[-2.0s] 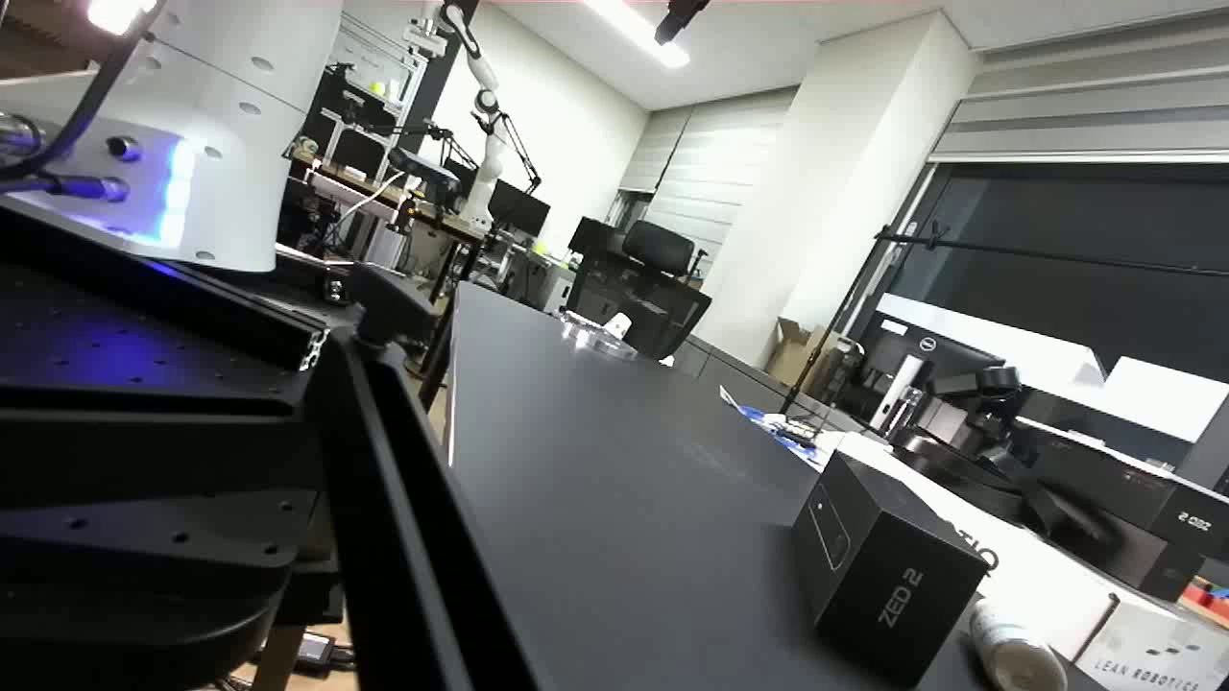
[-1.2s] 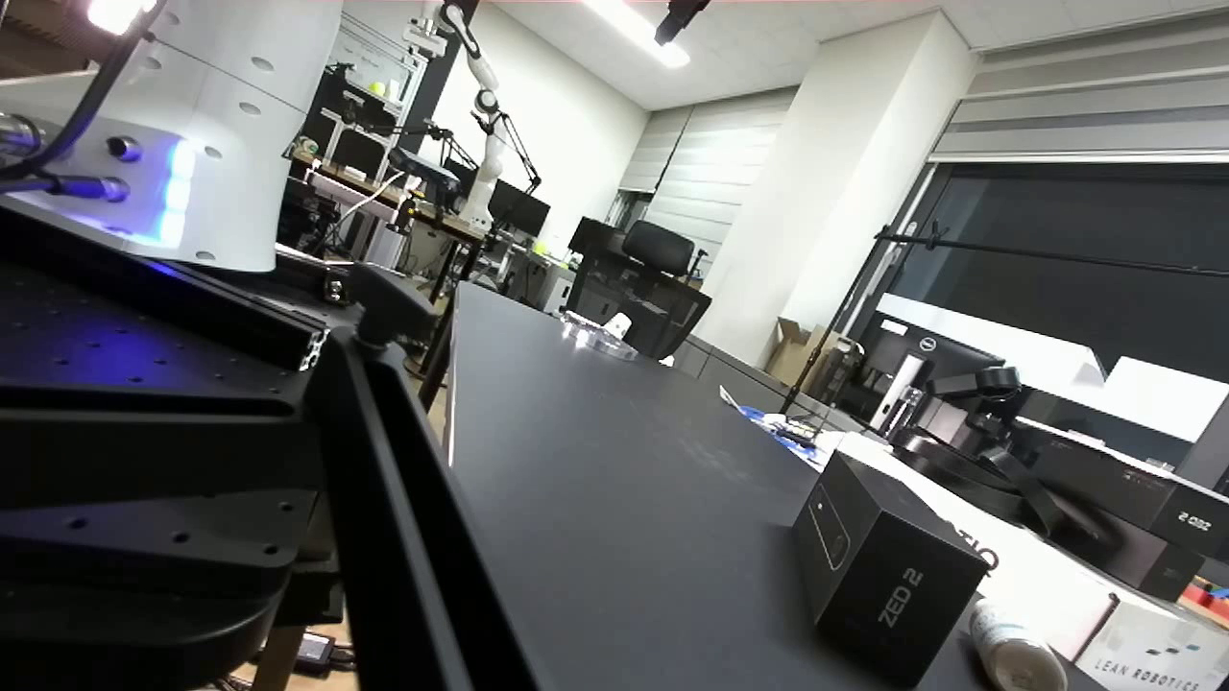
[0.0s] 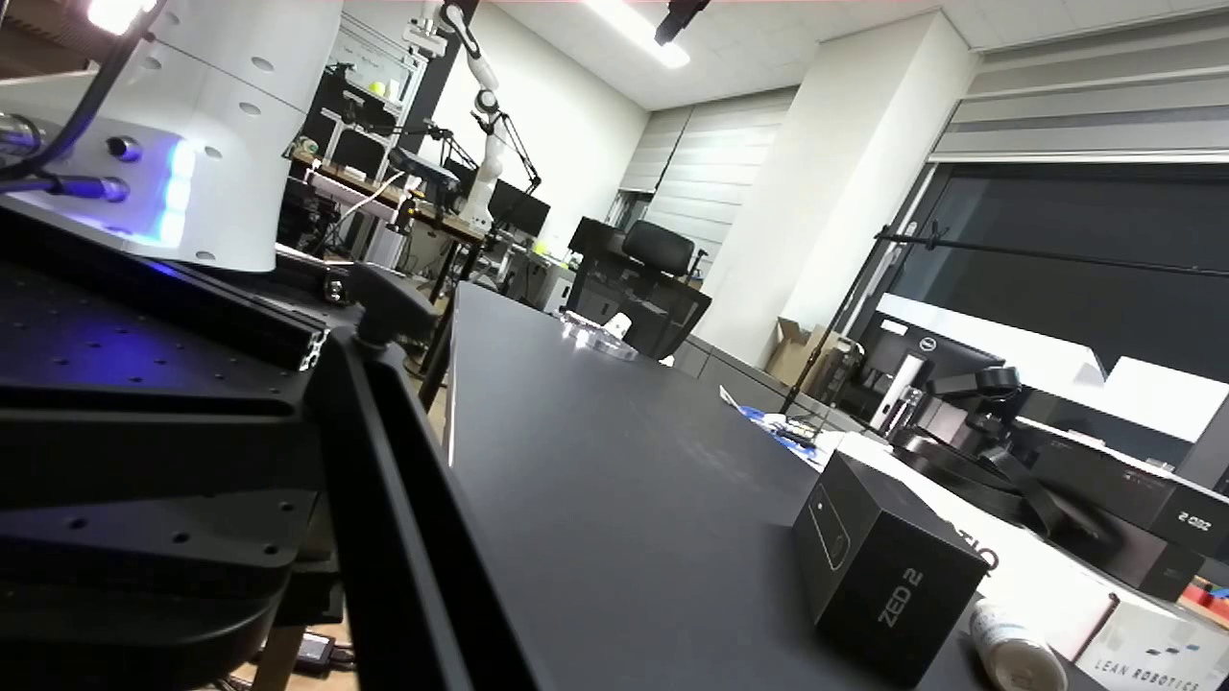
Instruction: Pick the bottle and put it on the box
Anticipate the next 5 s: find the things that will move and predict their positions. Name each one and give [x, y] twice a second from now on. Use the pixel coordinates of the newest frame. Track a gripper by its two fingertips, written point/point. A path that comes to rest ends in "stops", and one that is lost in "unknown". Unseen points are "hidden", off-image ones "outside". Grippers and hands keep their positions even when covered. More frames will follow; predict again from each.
gripper: [676, 18]/[659, 47] [676, 18]/[659, 47] [716, 23]/[679, 49] [868, 27]/[791, 45] [1055, 9]/[928, 7] [1114, 5]/outside [1123, 8]/[982, 3] outside/[1132, 25] outside outside outside

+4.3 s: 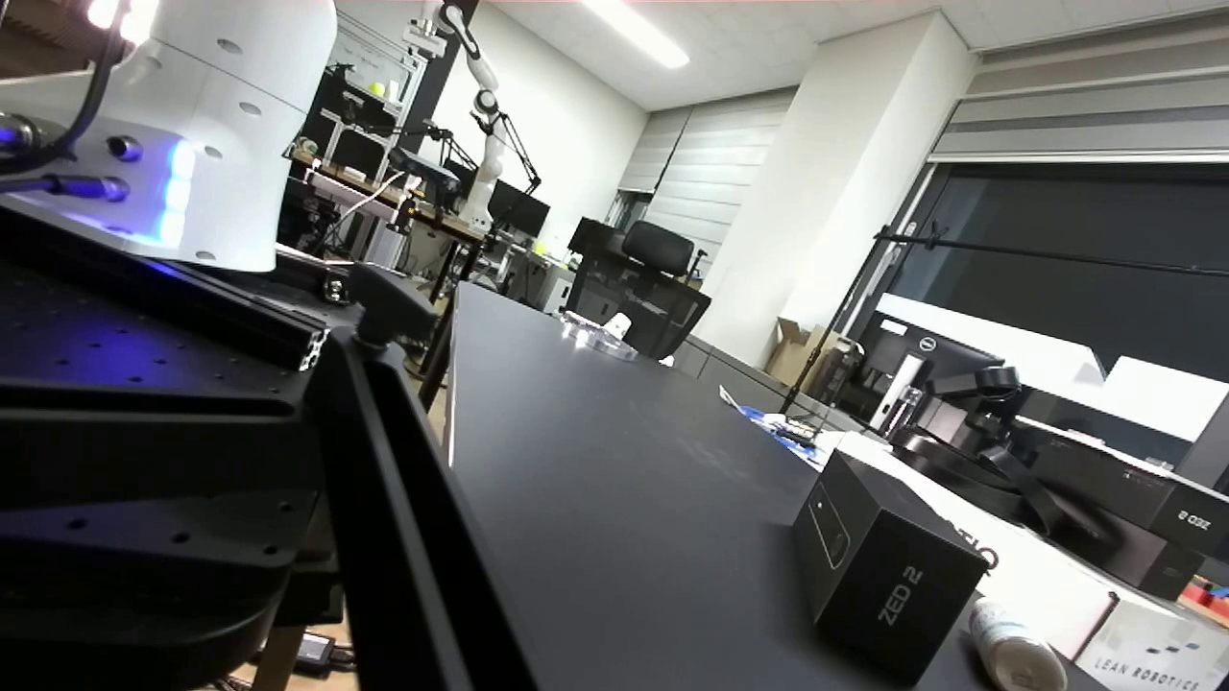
gripper: outside outside outside outside outside/[1115, 442] outside/[1113, 445] [1201, 603]/[1051, 541] [1136, 650]/[1006, 591] [1108, 655]/[985, 596] [1089, 669]/[968, 609] outside/[970, 642]

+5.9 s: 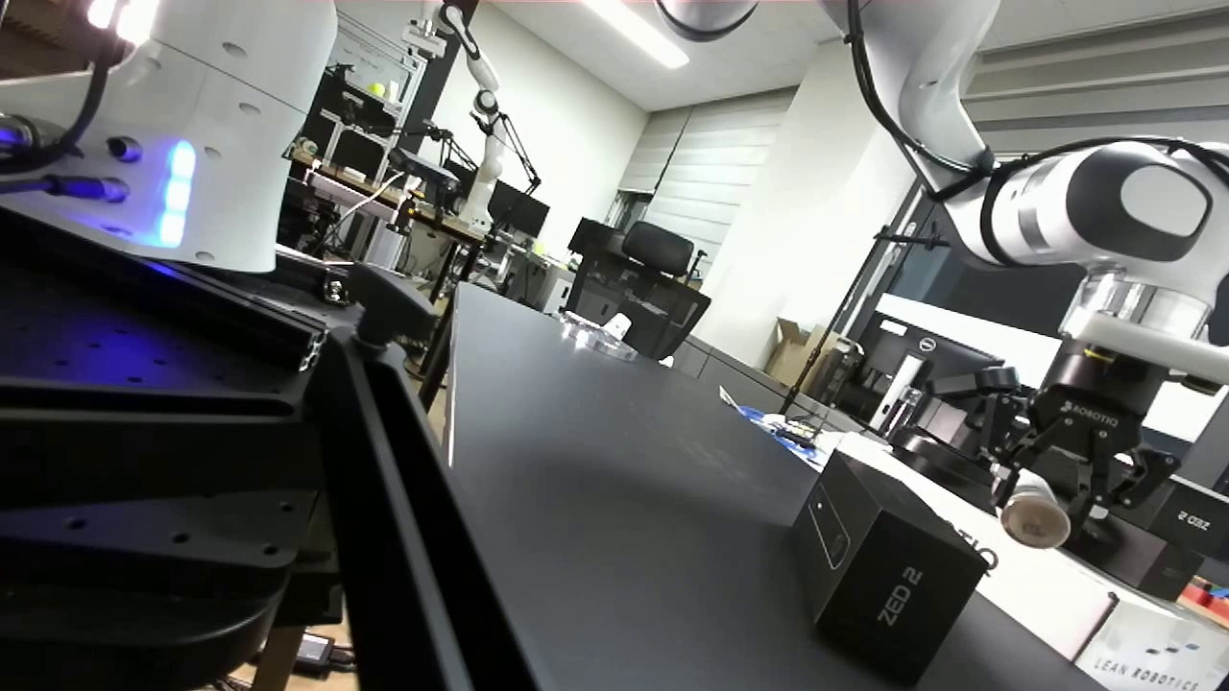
white pill bottle: [1029, 509] [965, 395] [878, 345] [835, 308] [832, 303] [852, 299] [899, 275] [930, 283] [936, 292] [948, 348] [936, 388]
gripper: [1064, 540]/[1002, 513] [997, 412]/[952, 383] [889, 373]/[862, 342] [834, 333]/[820, 299] [832, 332]/[817, 298] [850, 334]/[837, 305] [903, 318]/[886, 291] [926, 332]/[905, 305] [930, 334]/[908, 308] [953, 399]/[923, 378] [939, 431]/[907, 413]

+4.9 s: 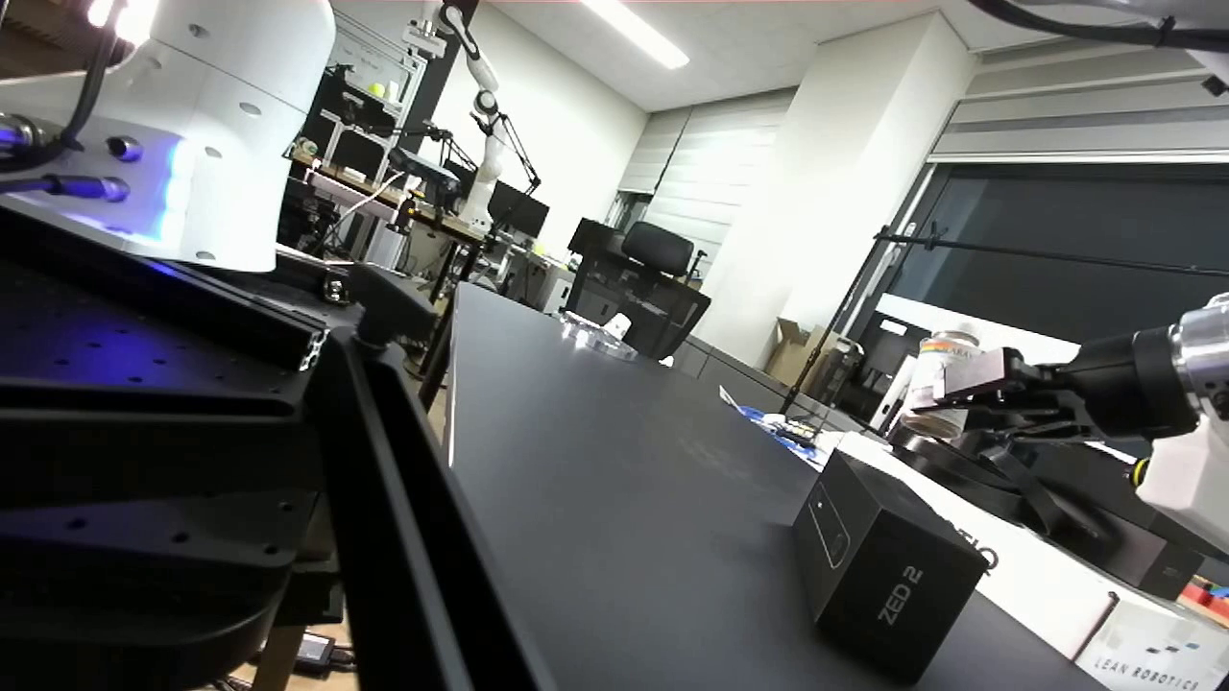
white pill bottle: [941, 384] [921, 398] [902, 411] [895, 417] [896, 417] [899, 418] [899, 418] [899, 418] [912, 428] stops
gripper: [945, 425]/[912, 407] [924, 445]/[891, 427] [899, 460]/[868, 443] [894, 463]/[863, 445] [896, 464]/[864, 446] [896, 465]/[864, 447] [896, 465]/[864, 447] [896, 465]/[864, 447] [906, 481]/[853, 451] [909, 480]/[854, 448] [932, 444]/[878, 416]

